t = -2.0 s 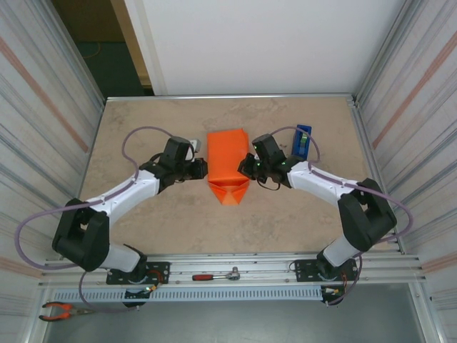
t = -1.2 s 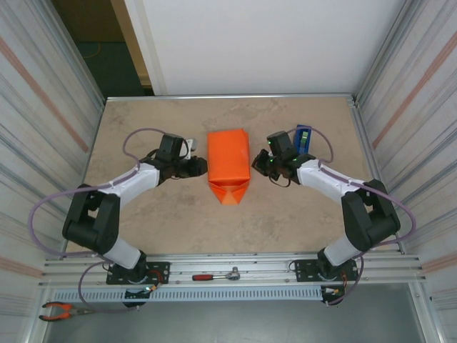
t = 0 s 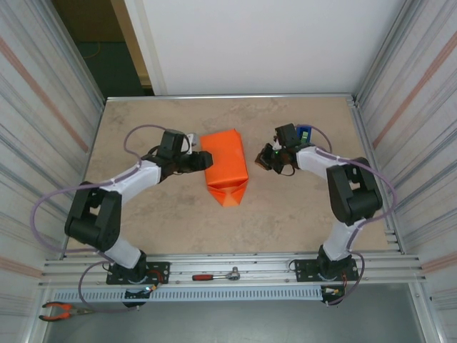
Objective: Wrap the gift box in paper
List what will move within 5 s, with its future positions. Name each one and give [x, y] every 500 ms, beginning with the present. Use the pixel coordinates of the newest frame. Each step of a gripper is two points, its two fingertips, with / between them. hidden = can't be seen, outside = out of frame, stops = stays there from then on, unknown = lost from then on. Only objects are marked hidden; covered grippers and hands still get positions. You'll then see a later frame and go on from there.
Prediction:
robot's left gripper: [201, 163]/[212, 161] [208, 188]/[209, 188] [220, 202]/[221, 202] [222, 203]/[223, 203] [221, 206]/[221, 206] [219, 193]/[223, 194] [203, 181]/[212, 181] stops
robot's right gripper: [256, 162]/[256, 162] [246, 192]/[246, 192] [238, 198]/[238, 198] [238, 199]/[238, 199] [238, 199]/[238, 199] [241, 196]/[244, 198] [237, 199]/[243, 202] [235, 199]/[240, 201] [235, 201]/[240, 203] [236, 201]/[240, 202] [240, 202]/[240, 202]

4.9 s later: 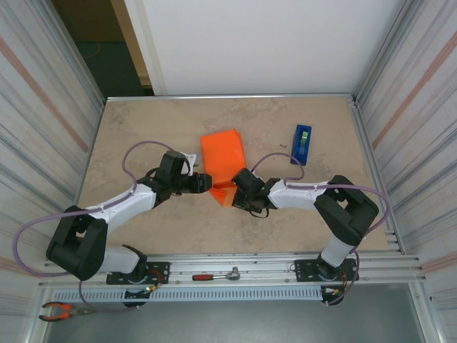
orange paper-wrapped gift box: [225, 164] [225, 164] [224, 163] [224, 162] [224, 162] [224, 161] [224, 160] [224, 158] [223, 155] stops
robot's left gripper: [203, 181]/[212, 182] [204, 182]/[212, 182] [203, 194]/[211, 194] [220, 211]/[224, 212] [226, 209]/[229, 210] [226, 191]/[231, 192] [224, 188]/[228, 189] [223, 183]/[227, 184] [214, 167]/[224, 171] [216, 168]/[223, 173] [213, 163]/[225, 171]
robot's right gripper: [240, 202]/[240, 202] [239, 200]/[239, 200] [240, 193]/[240, 193] [240, 192]/[240, 192] [239, 191]/[239, 191] [249, 192]/[255, 195] [242, 200]/[242, 200] [237, 186]/[237, 186] [238, 182]/[238, 182] [236, 180]/[236, 180] [237, 177]/[237, 177]

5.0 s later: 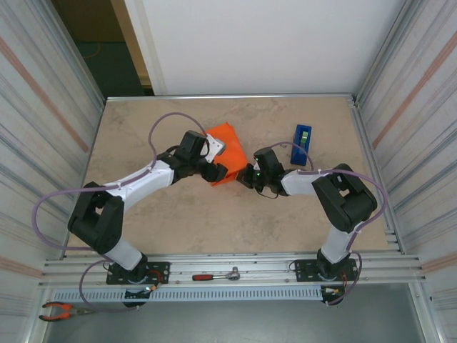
robot's left gripper: [213, 163]/[225, 171] [218, 166]/[230, 182] [215, 163]/[228, 181] [216, 162]/[227, 178] [217, 162]/[226, 173] stops
robot's right gripper: [237, 177]/[237, 177] [237, 176]/[237, 176] [237, 176]/[237, 176] [237, 176]/[237, 176] [239, 177]/[239, 177] [277, 153]/[282, 160] [309, 145]/[313, 155] [307, 139]/[309, 146] [303, 141]/[306, 148] [302, 144]/[304, 148] [303, 145]/[303, 145]

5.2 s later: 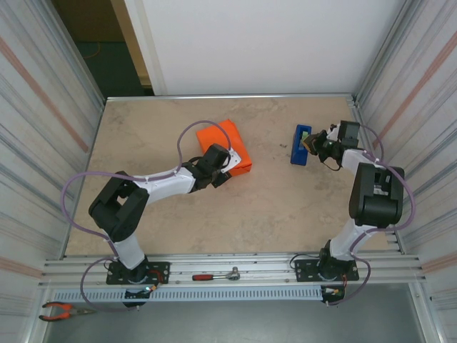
strip of clear tape: [303, 144] [301, 153] [301, 160] [299, 162] [295, 166] [275, 165] [252, 168] [242, 169] stops
robot's right gripper: [303, 141]/[303, 141] [301, 153]/[301, 153] [300, 162]/[300, 162] [299, 162]/[299, 162] [294, 165]/[294, 165] [280, 164]/[280, 164] [247, 171]/[247, 171] [239, 171]/[239, 171] [236, 168]/[236, 168] stops

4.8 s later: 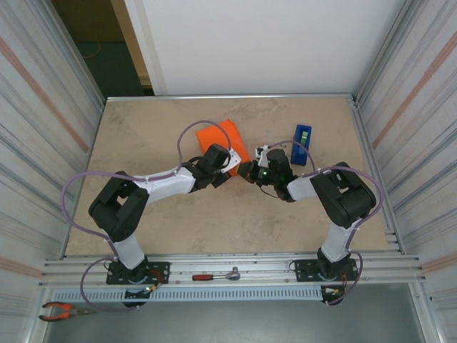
robot's right gripper: [235, 168]/[235, 168] [235, 167]/[235, 167] [234, 167]/[235, 168] [234, 166]/[236, 168] [234, 165]/[237, 168] [234, 165]/[237, 168] [234, 166]/[238, 169] [235, 165]/[240, 169] [244, 165]/[247, 168] [244, 175]/[244, 175] [239, 168]/[239, 168]

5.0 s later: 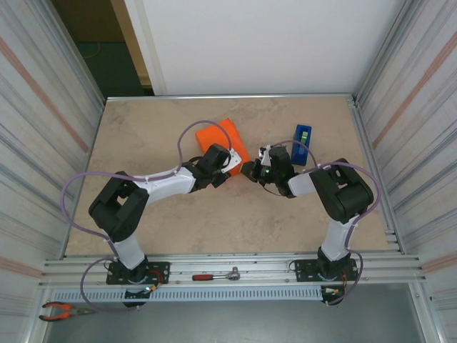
robot's right gripper: [239, 168]/[239, 168] [243, 169]/[243, 169] [242, 171]/[242, 171] [236, 168]/[236, 168] [237, 166]/[237, 166] [245, 165]/[245, 165] [247, 147]/[247, 147] [239, 155]/[239, 155] [239, 160]/[239, 160] [244, 159]/[244, 159] [239, 152]/[239, 152]

